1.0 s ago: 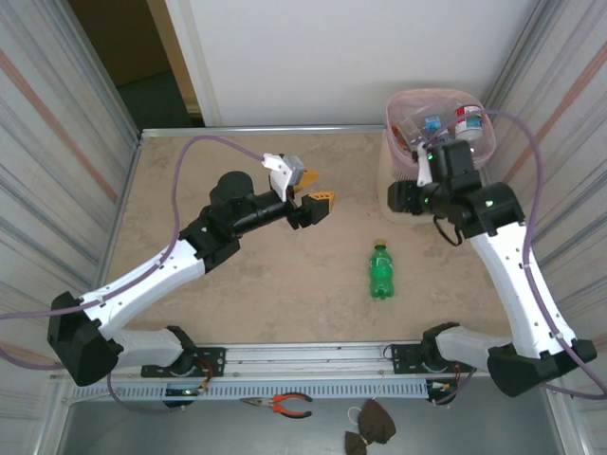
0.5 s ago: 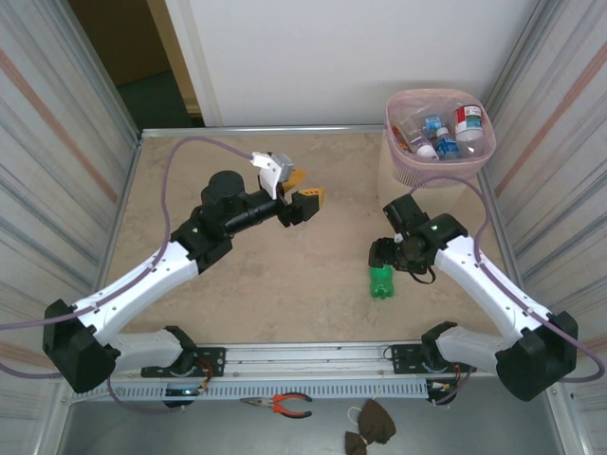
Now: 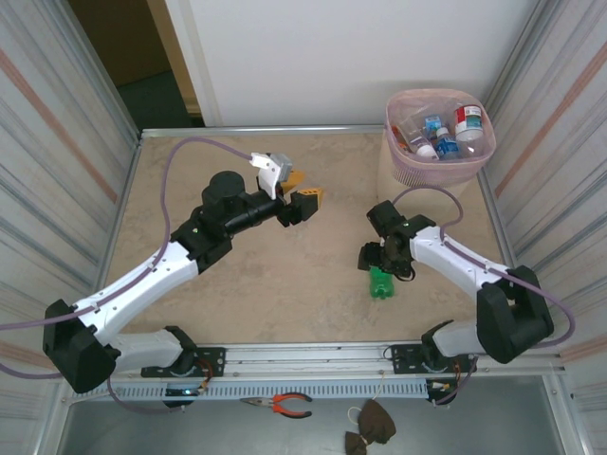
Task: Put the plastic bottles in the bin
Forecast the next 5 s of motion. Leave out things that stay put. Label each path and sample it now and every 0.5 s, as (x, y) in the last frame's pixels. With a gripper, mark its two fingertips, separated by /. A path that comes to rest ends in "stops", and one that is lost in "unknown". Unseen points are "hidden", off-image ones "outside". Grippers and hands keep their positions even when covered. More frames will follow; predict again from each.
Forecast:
green plastic bottle: (381, 271) (383, 268) (389, 259) (403, 231) (432, 175) (447, 126) (443, 121) (435, 135) stops
robot's left gripper: (304, 177)/(322, 192) (302, 176)/(320, 190) (302, 177)/(320, 191) (302, 177)/(320, 191) (300, 177)/(317, 191) (297, 176)/(315, 189) (294, 174)/(312, 187) (293, 175)/(311, 188) (281, 175)/(301, 187) (245, 189)/(275, 202) (208, 207)/(243, 214)
robot's right gripper: (366, 266)/(392, 270) (372, 264)/(394, 268) (376, 262)/(397, 266) (388, 229)/(411, 234) (420, 173)/(445, 179) (443, 112)/(467, 117) (432, 111)/(455, 113) (421, 124)/(448, 124) (436, 111)/(467, 113) (440, 152)/(481, 157) (429, 199)/(466, 205)

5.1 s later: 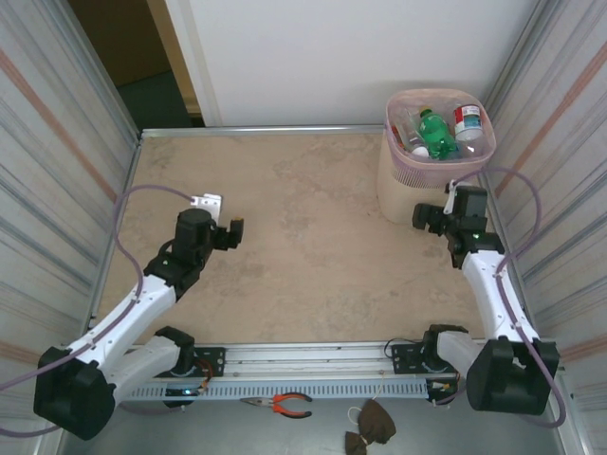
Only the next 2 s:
robot's left gripper: (200, 214)/(235, 219) (183, 230)/(216, 235) (192, 216)/(224, 222) (192, 208)/(223, 213) (192, 210)/(223, 215)
robot's right gripper: (422, 211)/(457, 216) (413, 223)/(444, 228) (407, 213)/(438, 217) (403, 211)/(434, 214) (403, 211)/(434, 213)

